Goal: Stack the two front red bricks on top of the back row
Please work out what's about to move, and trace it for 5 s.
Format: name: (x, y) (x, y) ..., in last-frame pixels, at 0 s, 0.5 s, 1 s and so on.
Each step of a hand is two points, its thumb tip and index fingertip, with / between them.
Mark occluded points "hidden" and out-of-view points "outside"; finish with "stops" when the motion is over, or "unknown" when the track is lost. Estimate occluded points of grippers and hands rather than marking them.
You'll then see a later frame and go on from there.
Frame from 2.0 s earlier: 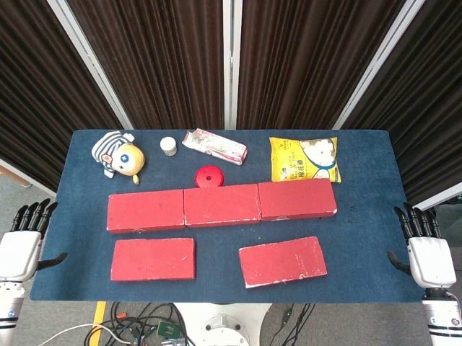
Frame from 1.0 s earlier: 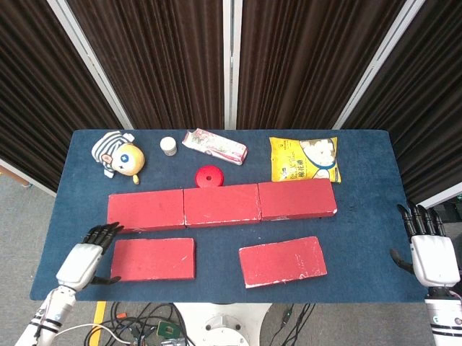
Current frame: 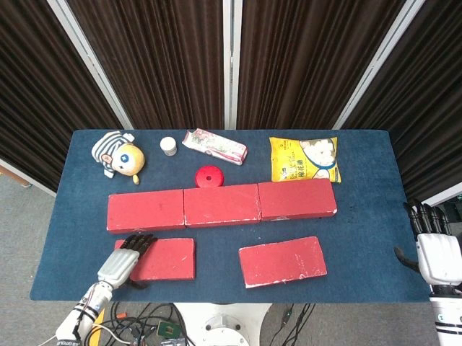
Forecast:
red brick: (153, 259) (153, 259) (155, 259) (157, 255) (159, 231) (165, 210) (167, 206) (168, 206) (171, 204) stops
left robot hand: (147, 286)/(157, 239) (148, 284)/(159, 236) (152, 282)/(159, 235) (153, 278)/(160, 229) (154, 254)/(160, 204) (162, 231)/(168, 185) (166, 228)/(170, 182) (167, 227)/(170, 182) (169, 225)/(173, 180) stops

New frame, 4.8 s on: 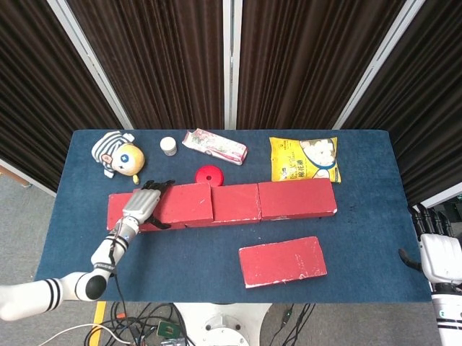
left robot hand: (170, 226)/(175, 181) (172, 226)/(176, 182) (170, 228)/(176, 183) (171, 226)/(176, 181) (171, 226)/(178, 182) (167, 226)/(173, 182) (166, 226)/(173, 182) (165, 226)/(173, 179) (122, 241)/(122, 190) (97, 254)/(93, 202) (84, 263)/(77, 211)
right robot hand: (400, 249)/(409, 207) (400, 250)/(409, 207) (400, 251)/(408, 208) (400, 251)/(409, 208) (401, 250)/(410, 208) (401, 250)/(410, 208) (399, 250)/(409, 207) (402, 249)/(410, 206) (381, 256)/(381, 208) (342, 269)/(326, 225) (306, 280)/(278, 240)

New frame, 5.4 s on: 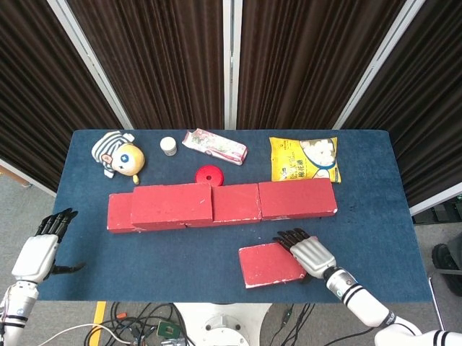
red brick: (282, 262) (282, 262) (282, 261) (281, 260) (281, 259) (282, 260) (285, 253) (292, 225) (285, 204) (270, 198) (263, 198)
right robot hand: (301, 281)/(273, 239) (296, 283)/(269, 240) (295, 282)/(268, 239) (295, 282)/(269, 238) (296, 282)/(270, 238) (295, 281)/(269, 237) (298, 275)/(273, 230) (304, 248)/(281, 201) (296, 226)/(276, 180) (279, 216)/(261, 175) (271, 217)/(254, 175)

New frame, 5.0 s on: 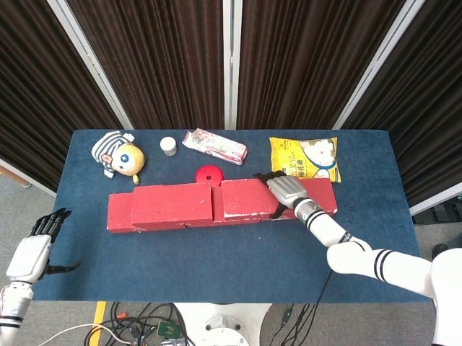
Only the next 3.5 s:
red brick: (263, 198) (258, 199) (254, 199) stops
right robot hand: (271, 217)/(254, 175) (266, 217)/(249, 176) (262, 217)/(245, 176) (260, 218)/(243, 177) (259, 219)/(242, 177) (260, 219)/(242, 177) (272, 216)/(255, 170) (310, 216)/(294, 165)

